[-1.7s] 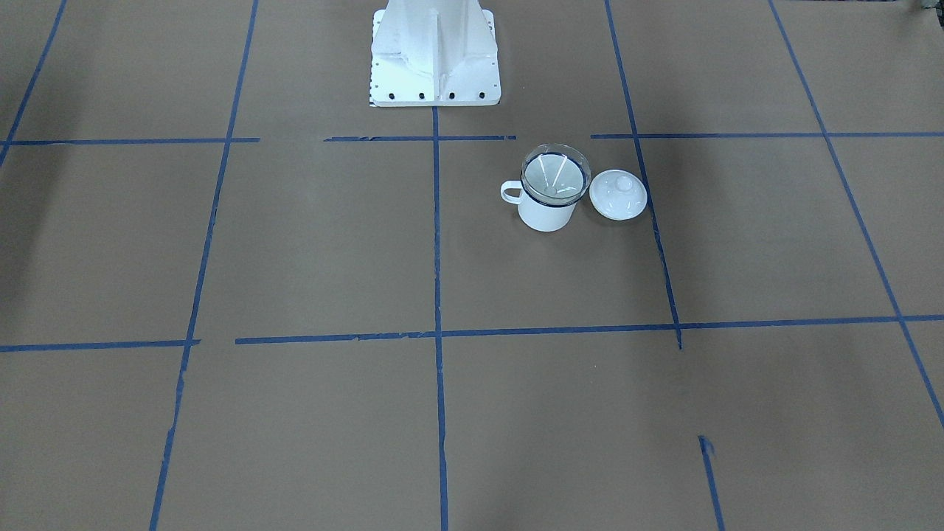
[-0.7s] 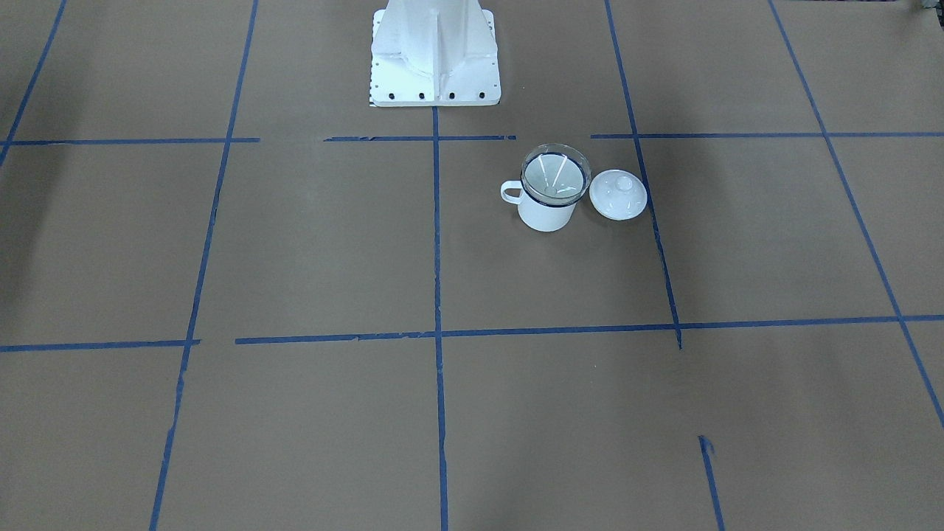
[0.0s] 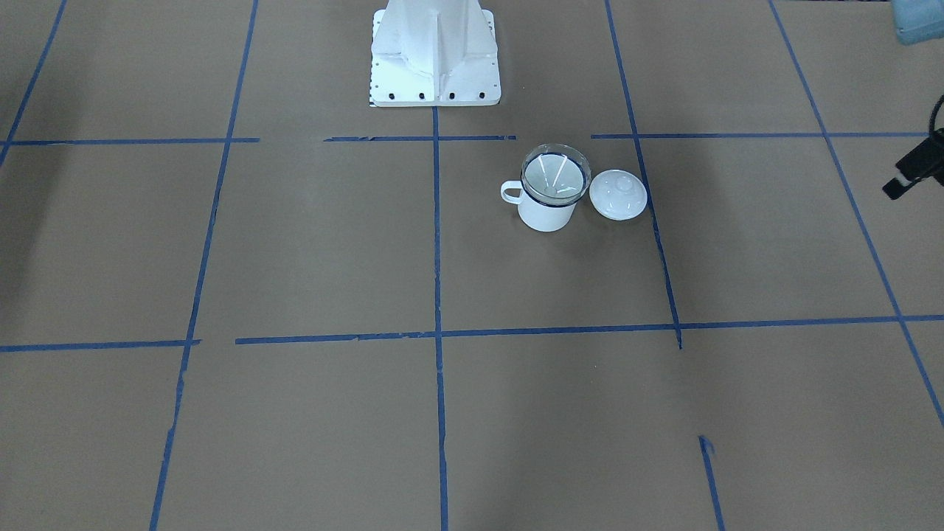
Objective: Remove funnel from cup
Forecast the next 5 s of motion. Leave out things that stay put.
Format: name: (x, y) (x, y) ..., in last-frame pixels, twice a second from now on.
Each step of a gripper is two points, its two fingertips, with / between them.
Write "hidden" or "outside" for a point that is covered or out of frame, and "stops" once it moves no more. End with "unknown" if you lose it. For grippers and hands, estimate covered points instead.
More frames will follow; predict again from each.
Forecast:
clear plastic funnel: (555, 180) (555, 180) (555, 180) (555, 180) (555, 180) (555, 180) (555, 180) (565, 183) (586, 207) (603, 254) (606, 346)
robot's left gripper: (935, 185)/(888, 196) (745, 189)/(706, 212) (619, 167)/(581, 198) (575, 181)/(540, 213) (564, 183)/(535, 213) (552, 191)/(532, 213) (539, 199)/(537, 201) (545, 170)/(543, 172) (563, 184)/(561, 187) (590, 269)/(588, 271) (597, 360)/(596, 362)

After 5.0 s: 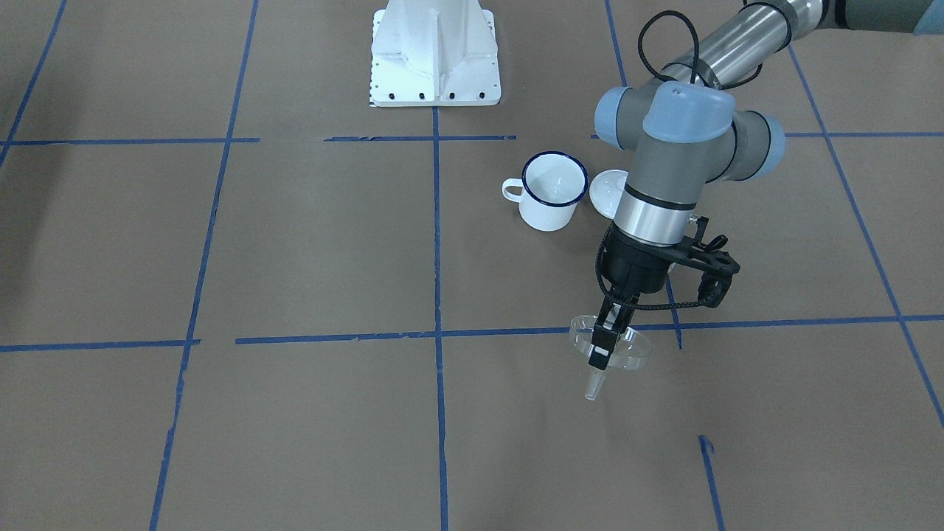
clear plastic funnel: (606, 353) (606, 367) (606, 379) stops
robot's left gripper: (598, 363)/(597, 365) (606, 384)/(605, 386) (597, 390)/(596, 392) (596, 393)/(595, 395) (600, 390)/(599, 392) (602, 386)/(601, 389) (607, 372)/(600, 392) (633, 330)/(618, 351) (667, 255)/(640, 278) (642, 199)/(611, 221) (630, 179)/(596, 197)

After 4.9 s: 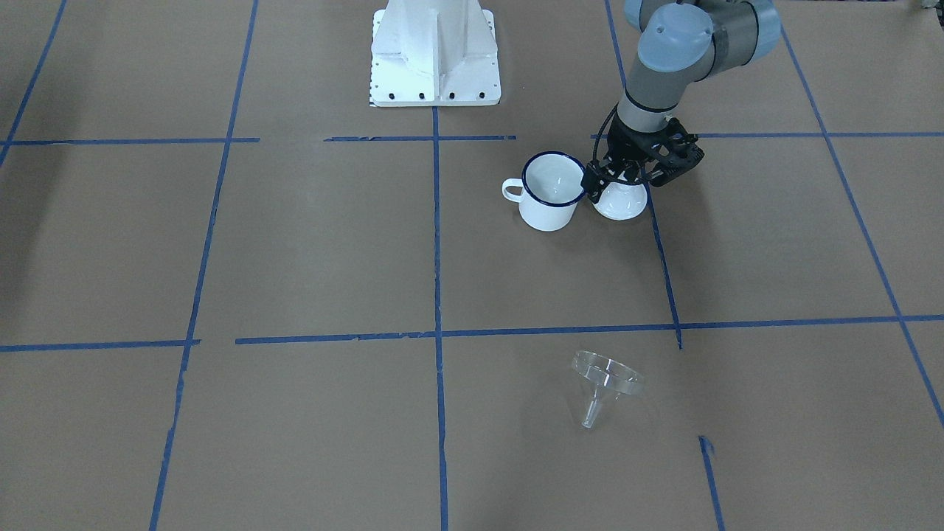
white round lid: (618, 195) (618, 195) (618, 195) (616, 195) (618, 187) (627, 160) (608, 163) (584, 168) (564, 173) stops
robot's left gripper: (627, 182)/(594, 201) (647, 169)/(612, 186) (641, 176)/(607, 193) (635, 183)/(607, 197) (628, 180)/(614, 188) (640, 146)/(625, 155) (615, 154)/(599, 164) (590, 156)/(575, 167) (577, 159)/(561, 169) stops

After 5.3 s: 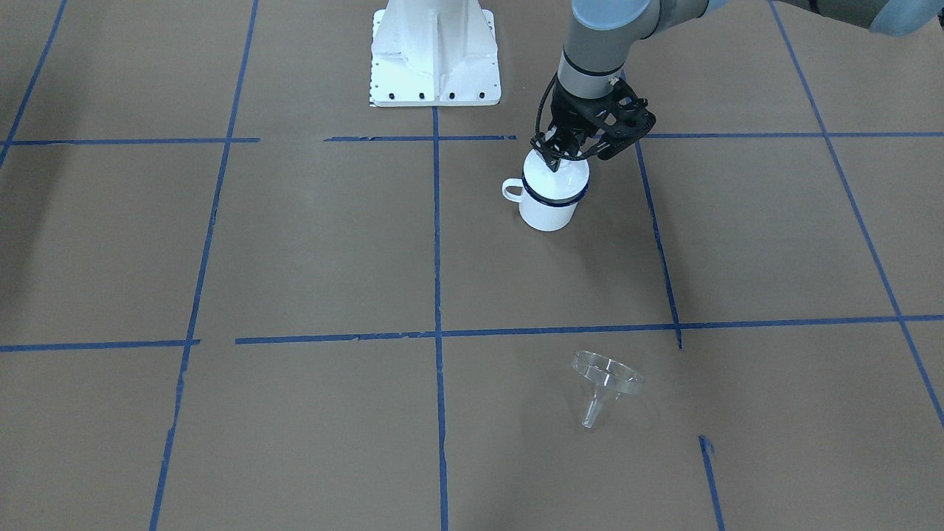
robot's left gripper: (569, 159)/(553, 169) (568, 158)/(552, 168) (569, 159)/(553, 169) (569, 160)/(553, 169) (572, 159)/(551, 171) (607, 162)/(572, 176) (812, 191)/(760, 200) outside outside outside outside

